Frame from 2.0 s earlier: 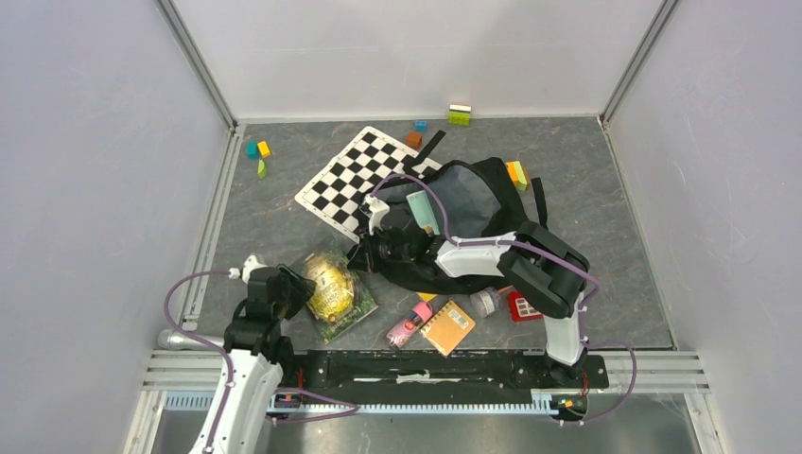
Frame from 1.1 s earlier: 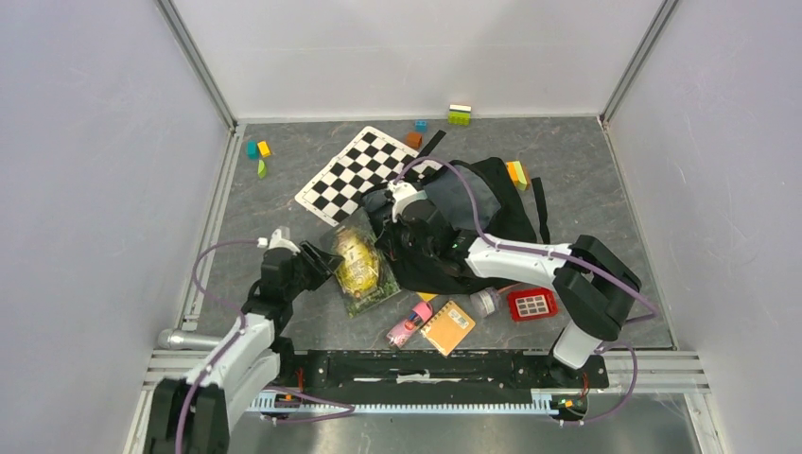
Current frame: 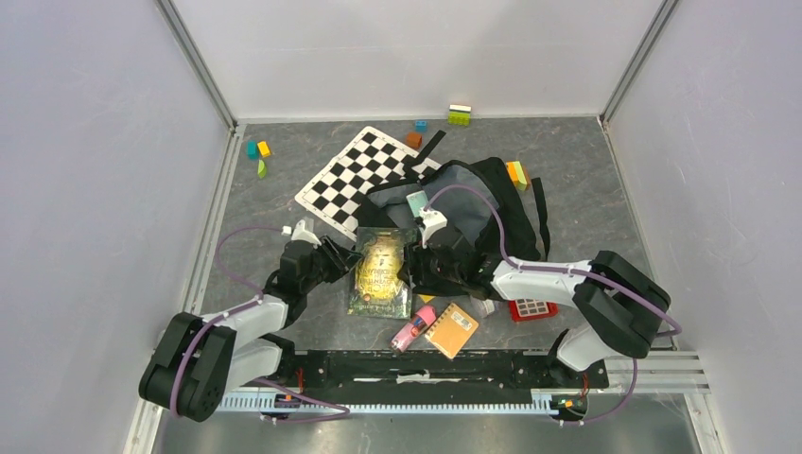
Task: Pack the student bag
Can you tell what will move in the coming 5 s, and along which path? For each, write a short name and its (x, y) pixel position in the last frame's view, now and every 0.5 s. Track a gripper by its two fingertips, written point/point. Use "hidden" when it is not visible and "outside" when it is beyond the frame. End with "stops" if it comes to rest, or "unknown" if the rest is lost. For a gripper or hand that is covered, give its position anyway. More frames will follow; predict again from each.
green and gold book: (381, 272) (373, 270) (368, 268) (375, 264) (386, 260) (387, 259) (386, 257) (382, 255) (378, 262) stops
left gripper: (352, 251)/(358, 260) (345, 252)/(350, 262) (339, 252)/(343, 262) (344, 243)/(341, 256) (353, 260)/(349, 268) (366, 265)/(361, 271) (376, 264)/(371, 270) (368, 266)/(363, 272) (367, 272)/(362, 277) stops
right gripper: (405, 260)/(402, 276) (399, 257)/(400, 269) (394, 253)/(397, 262) (391, 246)/(397, 253) (402, 241)/(408, 248) (404, 238)/(410, 246) (405, 235)/(411, 243) (406, 230)/(415, 239) (394, 247)/(406, 255) (387, 256)/(394, 260) (393, 247)/(400, 253)

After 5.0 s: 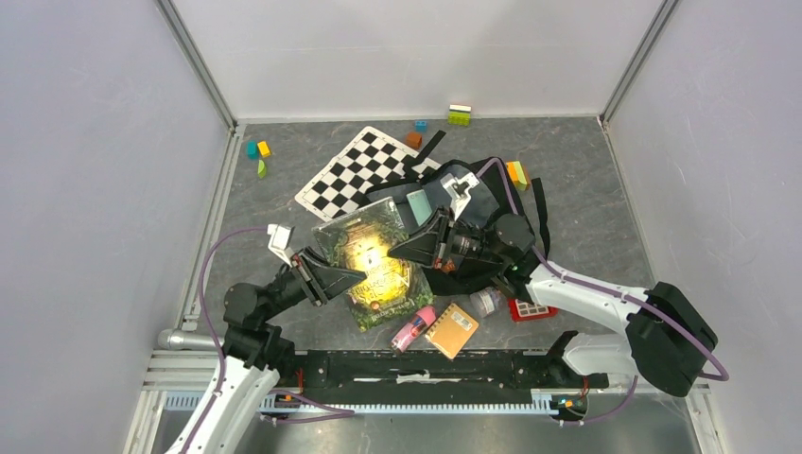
green and gold book: (373, 263) (367, 256) (371, 259) (377, 254) (383, 244) (416, 225) (435, 222) (446, 224) (452, 223) (456, 218) (476, 193)
black backpack: (451, 226) (451, 226) (454, 226) (456, 224) (457, 221) (460, 218) (461, 217) (461, 217) (462, 215) (465, 208) (482, 187)
teal book: (430, 231) (430, 231) (430, 231) (431, 230) (433, 230) (439, 227) hidden hidden hidden (435, 219) (456, 191)
left gripper: (366, 275)/(361, 280) (360, 263)/(356, 268) (366, 261)/(361, 266) (372, 255)/(367, 260) (378, 245)/(373, 250) (409, 226)/(404, 231) (437, 222)/(432, 227) (441, 216)/(434, 239) (418, 224)/(415, 250) (379, 238)/(384, 254) (406, 194)/(407, 204)
right gripper: (388, 252)/(395, 257) (434, 196)/(444, 219) (478, 175)/(484, 193) (483, 171)/(488, 185) (484, 168)/(490, 180) (485, 163)/(491, 173) (483, 163)/(489, 173) (484, 162)/(490, 172) (487, 156)/(493, 166) (491, 143)/(497, 153) (494, 118)/(498, 132)

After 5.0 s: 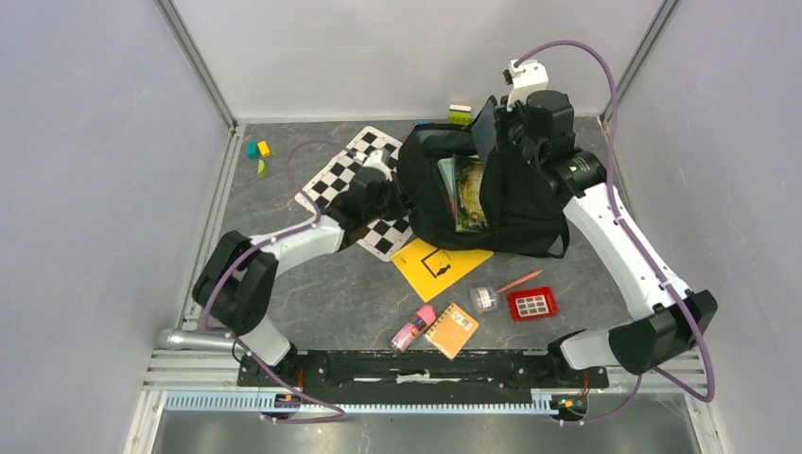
yellow book: (441, 260) (441, 260) (441, 260) (441, 260) (441, 260) (430, 255) (413, 247) (406, 243) (398, 247) (386, 255) (381, 255)
left gripper: (406, 196)/(407, 204) (406, 183)/(409, 204) (395, 198)/(403, 220) (384, 213)/(397, 236) (373, 228)/(392, 251) (358, 233)/(380, 258) (340, 233)/(364, 260) (351, 225)/(371, 254) (354, 223)/(374, 249) (342, 236)/(363, 261) (337, 241)/(359, 263)
right gripper: (496, 118)/(500, 130) (476, 117)/(480, 147) (477, 155)/(479, 183) (477, 194)/(478, 219) (477, 234)/(478, 256) (465, 250)/(464, 273) (444, 252)/(442, 279) (442, 243)/(439, 272) (429, 240)/(426, 270) (416, 242)/(412, 272) (410, 242)/(406, 271)

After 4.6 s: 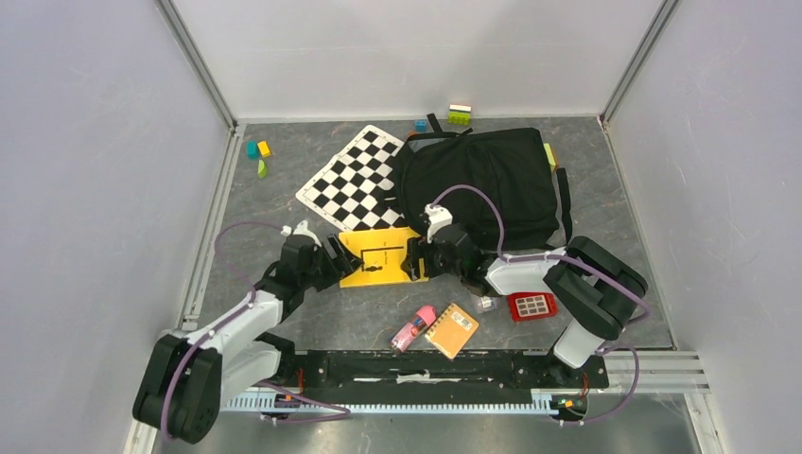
left gripper: (338, 238)/(360, 263) (337, 242)/(359, 262) (335, 245)/(359, 262) (334, 249)/(358, 261) (340, 251)/(353, 259) (345, 253)/(348, 258) (353, 251)/(352, 256) (361, 252)/(357, 257) (362, 248)/(356, 255) (342, 238)/(357, 255) (325, 232)/(357, 258)
right gripper: (412, 243)/(407, 273) (409, 241)/(405, 271) (406, 239)/(403, 268) (403, 237)/(401, 266) (403, 236)/(399, 265) (401, 235)/(396, 265) (395, 249)/(389, 278) (392, 270)/(393, 300) (389, 266)/(396, 287) (401, 253)/(407, 272) (407, 245)/(410, 268)

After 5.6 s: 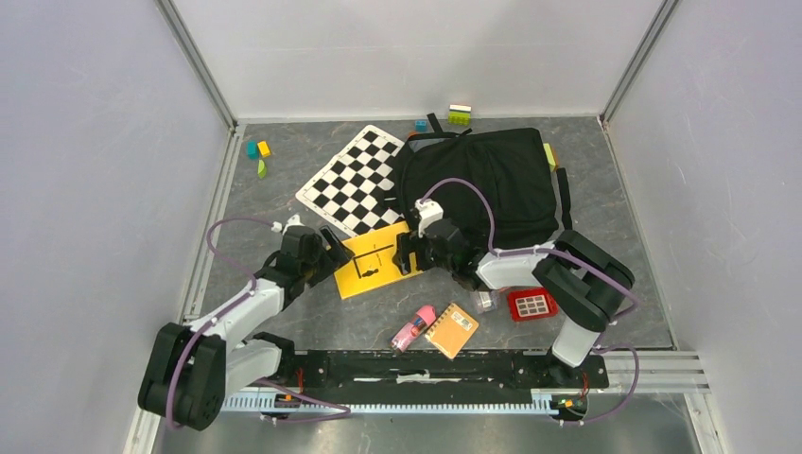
yellow book: (375, 260) (375, 253) (370, 250) (366, 240) (393, 217) (407, 213) (409, 211) (403, 201) (398, 190) (384, 200) (367, 214)
left gripper: (328, 229)/(352, 257) (333, 246)/(341, 257) (330, 252)/(336, 260) (333, 248)/(337, 254) (364, 230)/(366, 237) (373, 228)/(376, 236) (381, 229)/(384, 237) (378, 231)/(376, 238) (373, 232)/(367, 239) (364, 231)/(357, 238) (352, 231)/(346, 239)
right gripper: (402, 238)/(399, 267) (404, 231)/(400, 255) (402, 224)/(396, 242) (391, 212)/(392, 223) (407, 198)/(405, 222) (433, 193)/(425, 215) (432, 198)/(436, 206) (432, 194)/(440, 200) (435, 187)/(443, 195) (434, 182)/(432, 193) (430, 180)/(421, 196)

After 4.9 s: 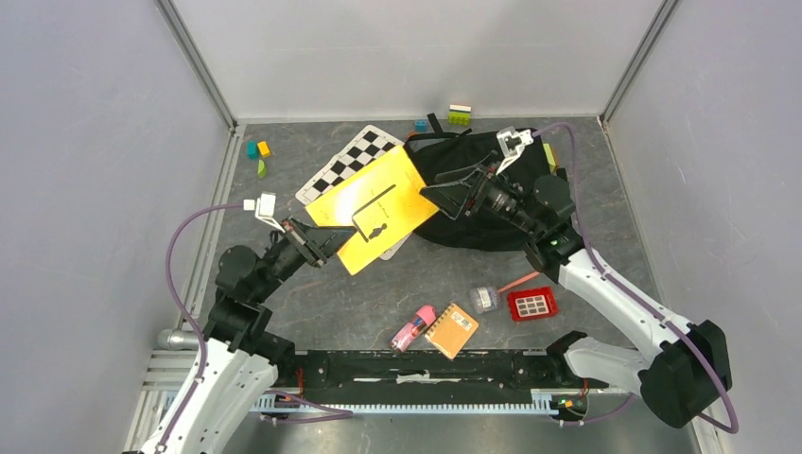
black backpack: (476, 187) (476, 187) (476, 187) (476, 187) (476, 187) (475, 187) (470, 201) stops
yellow book: (372, 209) (338, 235) (301, 242) (301, 243) (311, 242) (351, 231) (386, 217) (414, 208) hidden hidden hidden
left gripper: (356, 229)/(350, 237) (331, 242)/(326, 248) (301, 256)/(295, 260) (302, 256)/(296, 261) (310, 253)/(304, 258) (342, 238)/(337, 245) (373, 224)/(368, 230) (402, 212)/(398, 218) (419, 204)/(415, 211) (428, 198)/(424, 207) (432, 196)/(430, 204)
right gripper: (434, 177)/(421, 192) (412, 193)/(417, 217) (389, 196)/(402, 216) (385, 204)/(400, 223) (397, 198)/(407, 212) (422, 181)/(430, 195) (437, 200)/(444, 214) (439, 206)/(446, 218) stops

